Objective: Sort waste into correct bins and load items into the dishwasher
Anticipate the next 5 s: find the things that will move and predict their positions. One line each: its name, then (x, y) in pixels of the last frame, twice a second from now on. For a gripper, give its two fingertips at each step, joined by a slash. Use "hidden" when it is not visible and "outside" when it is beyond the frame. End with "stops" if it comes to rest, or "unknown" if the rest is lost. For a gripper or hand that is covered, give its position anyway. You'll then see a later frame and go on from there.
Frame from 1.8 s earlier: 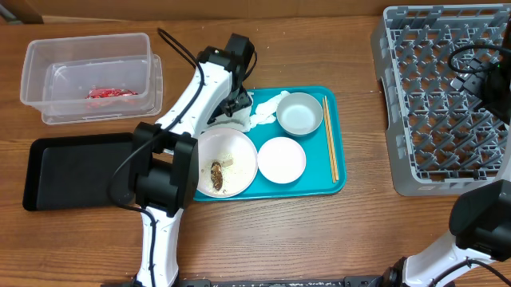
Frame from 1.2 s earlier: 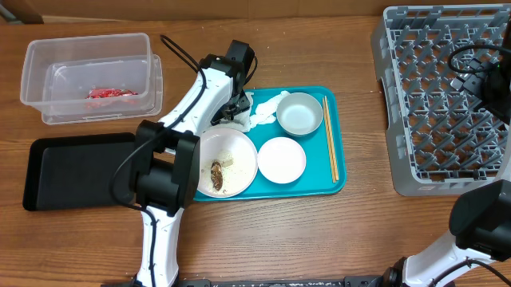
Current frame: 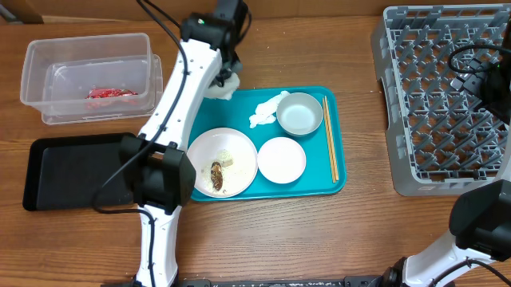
large white napkin: (214, 84) (112, 62) (108, 91) (113, 100) stops
robot's left gripper: (210, 75)/(210, 75) (120, 56)/(120, 56) (91, 67)/(104, 56) (118, 74)/(119, 74) (81, 95)/(81, 95) (105, 126)/(105, 126) (130, 134)/(130, 134) (127, 133)/(127, 133) (115, 109)/(115, 109) (109, 92)/(109, 91) (110, 84)/(110, 84)

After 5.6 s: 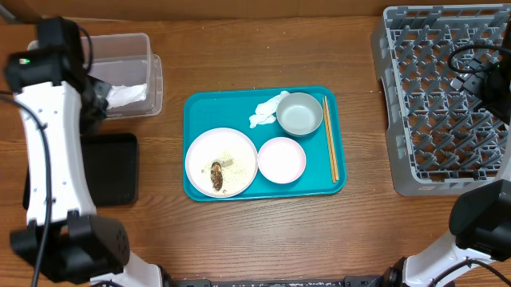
robot's left gripper: (98, 119)/(98, 119) (123, 118)/(123, 117) (117, 104)/(118, 101) (108, 89)/(110, 84) (111, 94)/(117, 86) (99, 77)/(111, 66) (100, 87)/(100, 87) (107, 99)/(107, 99) (95, 96)/(95, 96) (96, 84)/(97, 83) (109, 38)/(126, 19)

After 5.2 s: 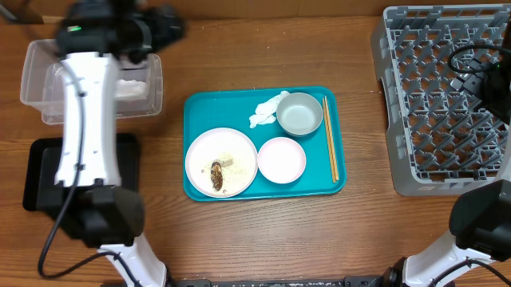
small crumpled white tissue: (267, 109) (267, 109) (267, 109) (267, 109) (265, 109) (262, 110) (261, 110) (261, 110) (261, 110) (258, 110) (199, 97)
robot's left gripper: (161, 44)/(192, 27) (242, 88)/(271, 91) (245, 102)/(268, 107) (247, 110)/(266, 115) (258, 114)/(258, 114) (251, 113)/(251, 113) (217, 69)/(226, 68) (246, 99)/(267, 101) (241, 110)/(261, 114) (251, 113)/(252, 113) (218, 73)/(218, 73)

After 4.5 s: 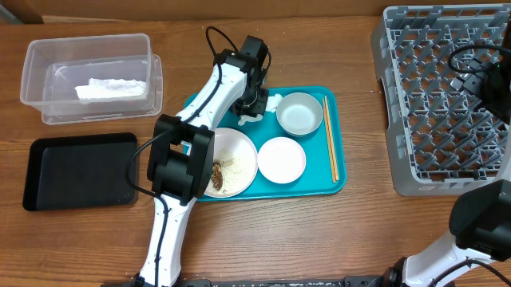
small crumpled white tissue: (259, 110) (205, 99) (110, 74) (103, 82) stops
robot's left gripper: (250, 112)/(253, 113) (224, 78)/(225, 78) (107, 61)/(107, 61) (80, 77)/(94, 58) (91, 80)/(100, 68) (90, 85)/(101, 73) (44, 86)/(82, 51) stops
robot's right gripper: (461, 92)/(503, 116) (461, 92)/(503, 116) (461, 92)/(503, 116) (461, 92)/(503, 116) (461, 92)/(503, 116) (461, 92)/(503, 116) (461, 92)/(503, 116) (461, 92)/(503, 116) (439, 78)/(474, 105) (364, 105)/(389, 123) (277, 143)/(309, 146)

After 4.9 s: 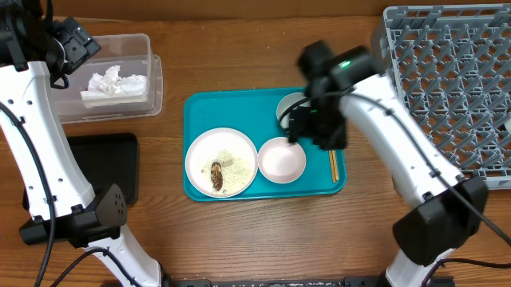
small pale pink bowl: (282, 159) (283, 160) (284, 161) (285, 162) (290, 159) (352, 101) (411, 75) (471, 50) (505, 37) (504, 44) (505, 59)
robot's right gripper: (289, 146)/(320, 149) (246, 137)/(272, 139) (256, 143)/(272, 147) (262, 154)/(270, 156) (269, 154)/(269, 154) (329, 90)/(329, 90) (487, 60)/(487, 61) outside outside (506, 33)/(506, 33) outside

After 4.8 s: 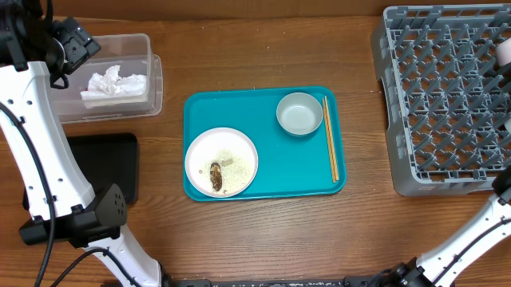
small pale pink bowl: (505, 53) (505, 69) (505, 73) (505, 73) (505, 73) (505, 73) (505, 73) (505, 73) hidden hidden (505, 73)
grey bowl: (299, 114) (299, 114) (299, 114) (299, 114) (299, 114) (299, 114) (299, 114) (301, 120) (374, 98) (469, 64) hidden
robot's right gripper: outside outside outside outside/(469, 14) (328, 58)/(350, 71) (290, 102)/(304, 104) (270, 113)/(285, 114) (275, 123)/(283, 124) (292, 101)/(292, 101) (496, 55)/(496, 55) outside

